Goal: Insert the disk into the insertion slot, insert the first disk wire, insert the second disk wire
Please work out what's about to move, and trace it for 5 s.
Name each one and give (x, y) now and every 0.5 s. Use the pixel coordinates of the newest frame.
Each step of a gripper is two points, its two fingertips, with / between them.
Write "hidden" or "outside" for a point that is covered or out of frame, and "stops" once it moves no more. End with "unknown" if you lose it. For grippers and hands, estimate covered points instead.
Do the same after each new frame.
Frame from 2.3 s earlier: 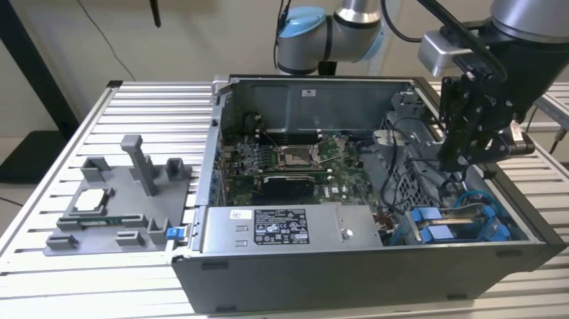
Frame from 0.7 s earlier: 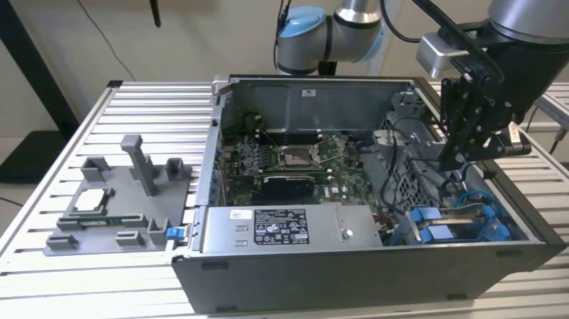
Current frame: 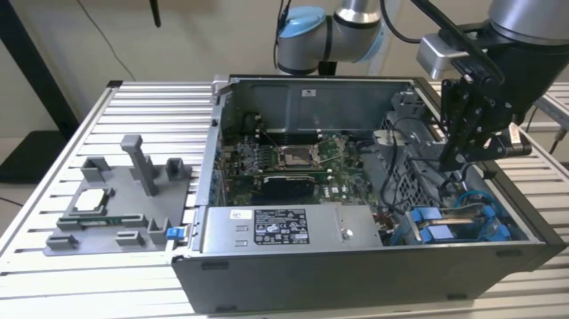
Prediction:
black disk power cable: (427, 166) (432, 166) (436, 166) (440, 168) (443, 171) (444, 173) (445, 174) (446, 175) (448, 174) (453, 171) (454, 170)
gripper: (451, 164)/(451, 164) (457, 168)/(457, 168) (464, 172)/(464, 172) (469, 178)/(469, 178) (473, 187)/(473, 187) (474, 194)/(474, 194) (474, 198)/(474, 198) (476, 200)/(476, 200) (481, 202)/(481, 202) (487, 202)/(487, 202) (492, 202)/(492, 202)

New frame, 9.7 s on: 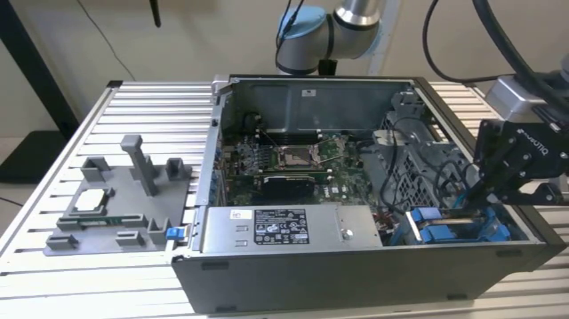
gripper: (478, 201)/(478, 201) (477, 202)/(477, 202) (476, 202)/(476, 202) (475, 203)/(475, 203) (475, 203)/(475, 203) (475, 203)/(475, 203) (474, 204)/(474, 204) (472, 207)/(472, 207) (464, 176)/(496, 228) (469, 168)/(503, 220) (474, 160)/(511, 213)

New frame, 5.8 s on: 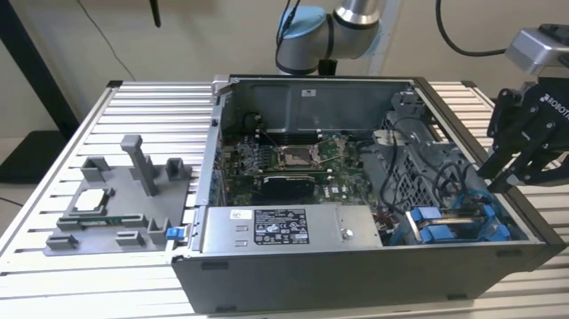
gripper: (481, 150)/(520, 203) (482, 150)/(521, 203) (482, 150)/(522, 203) (487, 149)/(527, 202) (493, 148)/(534, 201) (497, 148)/(539, 200) (497, 148)/(539, 200) (496, 147)/(537, 198) (492, 143)/(533, 193) stops

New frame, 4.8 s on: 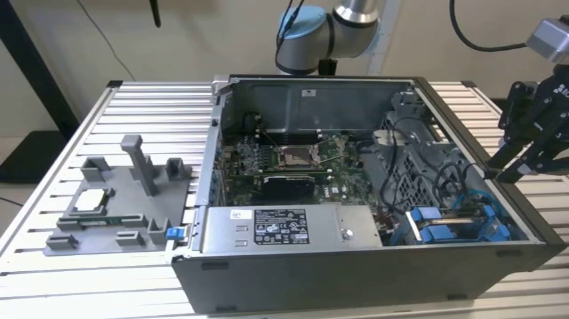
gripper: (491, 142)/(530, 191) (491, 141)/(530, 191) (488, 139)/(527, 188) (486, 142)/(524, 190) (485, 141)/(522, 189) (494, 170)/(494, 170) (495, 170)/(495, 170) (495, 170)/(495, 170) (495, 170)/(495, 170) (495, 170)/(495, 170) (486, 141)/(524, 189)

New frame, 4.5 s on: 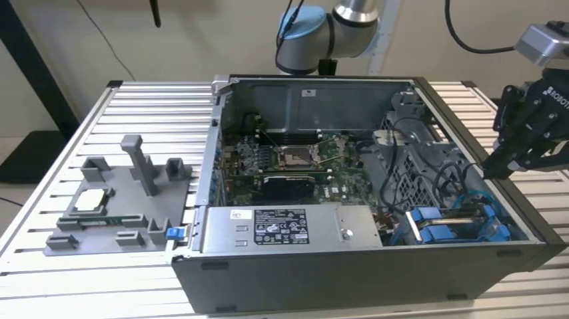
gripper: (495, 170)/(495, 170) (486, 141)/(524, 189) (488, 142)/(525, 189) (489, 143)/(527, 192) (500, 173)/(500, 173) (499, 172)/(499, 172) (499, 172)/(499, 172) (499, 172)/(499, 172) (501, 175)/(501, 175) stops

